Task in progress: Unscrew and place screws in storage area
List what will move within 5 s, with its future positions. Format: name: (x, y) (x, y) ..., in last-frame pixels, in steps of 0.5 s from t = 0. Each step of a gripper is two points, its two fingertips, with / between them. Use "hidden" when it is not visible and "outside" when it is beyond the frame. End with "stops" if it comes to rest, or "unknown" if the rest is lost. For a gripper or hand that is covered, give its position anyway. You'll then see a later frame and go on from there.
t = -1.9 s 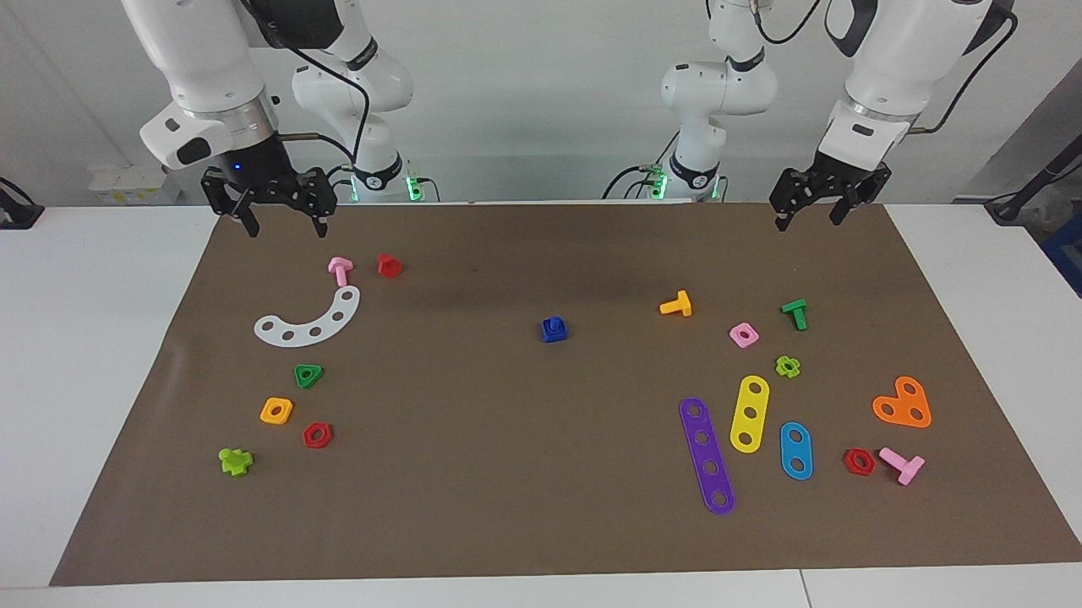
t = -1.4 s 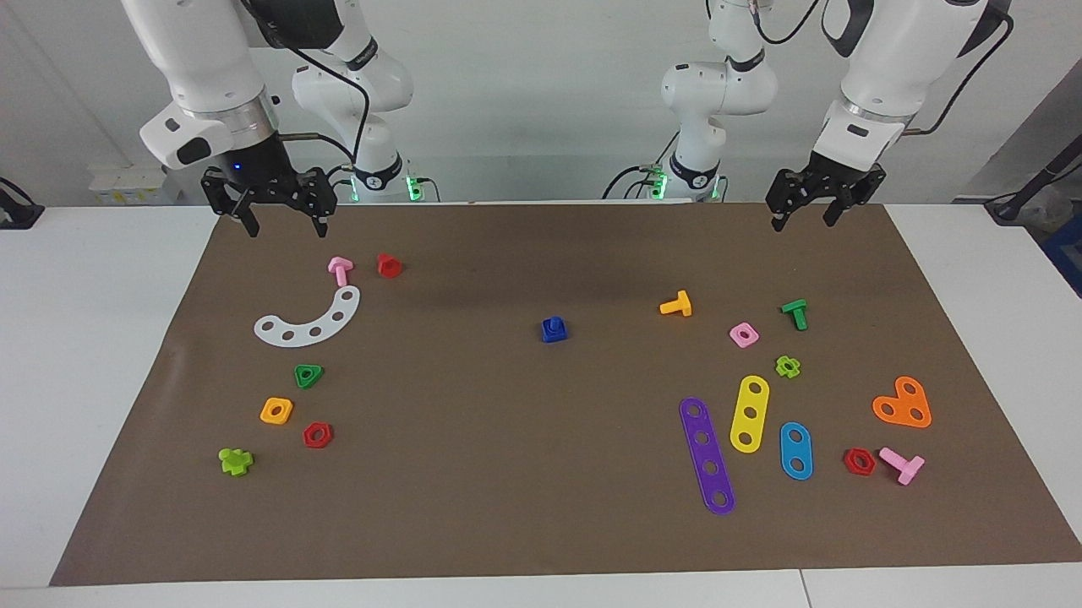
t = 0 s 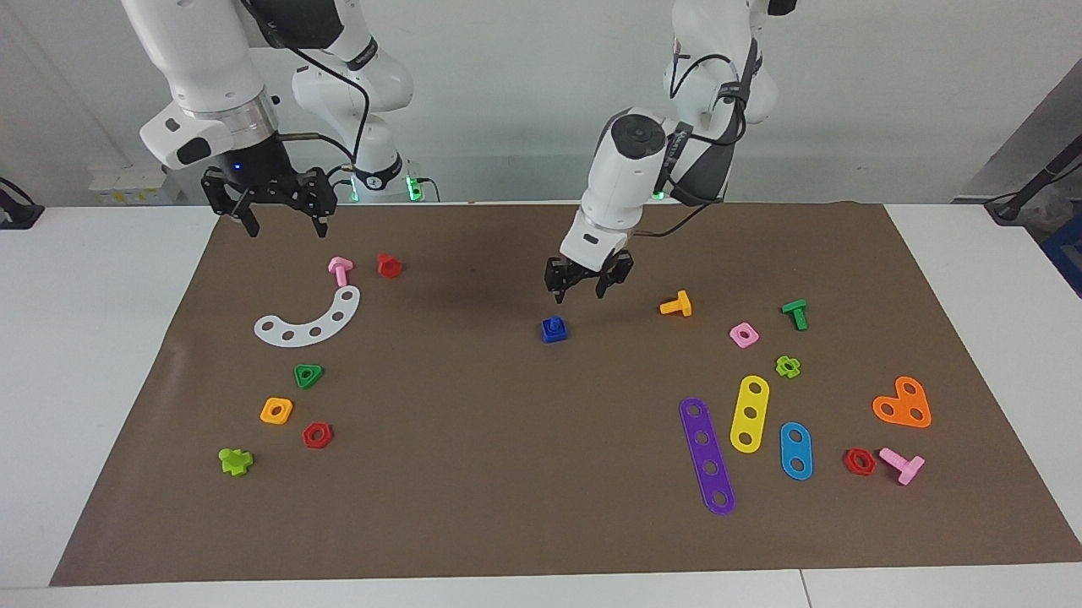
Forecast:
blue square nut: (553, 326) (553, 326) (553, 326) (554, 325) (556, 323) (564, 317) (603, 320) (667, 340) (677, 359) stops
robot's left gripper: (560, 300)/(597, 295) (537, 327)/(573, 324) (538, 331)/(568, 330) (542, 331)/(566, 331) (544, 331)/(565, 330) (553, 323)/(576, 321) (615, 324)/(638, 323) (670, 352)/(693, 352) (660, 347)/(705, 350) (668, 316)/(716, 319) (724, 279)/(773, 282)
robot's right gripper: (257, 232)/(321, 233) (257, 232)/(321, 233) (257, 232)/(321, 233) (257, 232)/(321, 233) (257, 232)/(321, 233) (257, 232)/(321, 233) (261, 232)/(324, 233) (348, 267)/(406, 265) (433, 278)/(485, 277) (514, 305)/(560, 305) (542, 311)/(584, 310)

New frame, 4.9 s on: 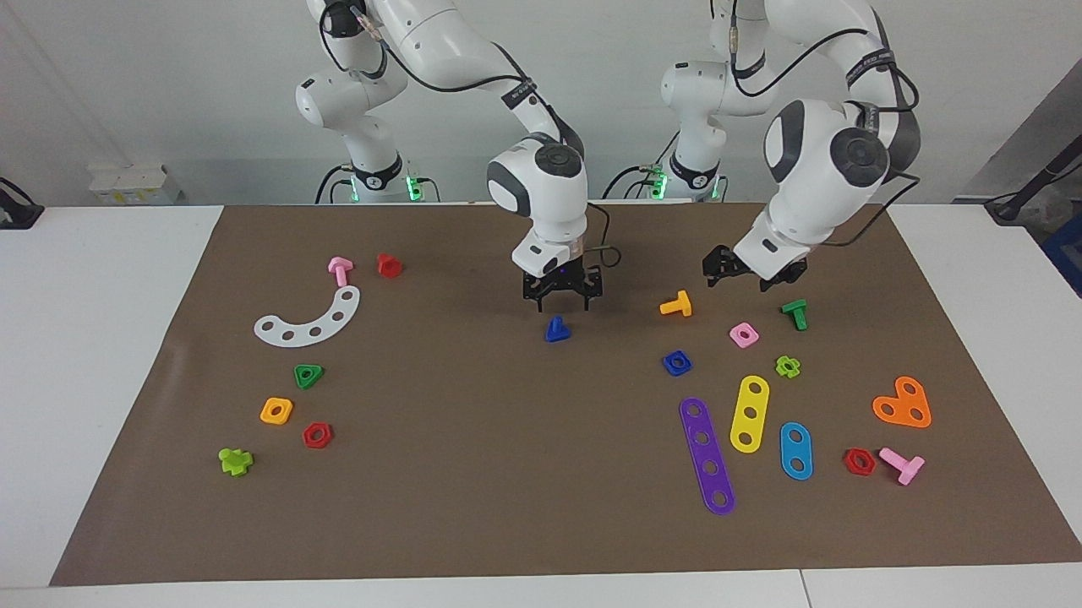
blue triangular-head screw: (556, 329) (556, 329) (550, 335) (495, 361) (418, 382) (375, 376) stops
robot's left gripper: (713, 282)/(761, 286) (781, 258)/(829, 256) (802, 239)/(853, 230) (805, 235)/(856, 226) stops
robot's right gripper: (542, 310)/(584, 309) (539, 321)/(573, 319) (551, 324)/(562, 324) (483, 361)/(493, 361) (417, 373)/(427, 374) (368, 370)/(378, 371) (352, 366)/(379, 368) (314, 354)/(367, 359) (268, 286)/(331, 292) (254, 224)/(315, 229) (254, 222)/(315, 227)

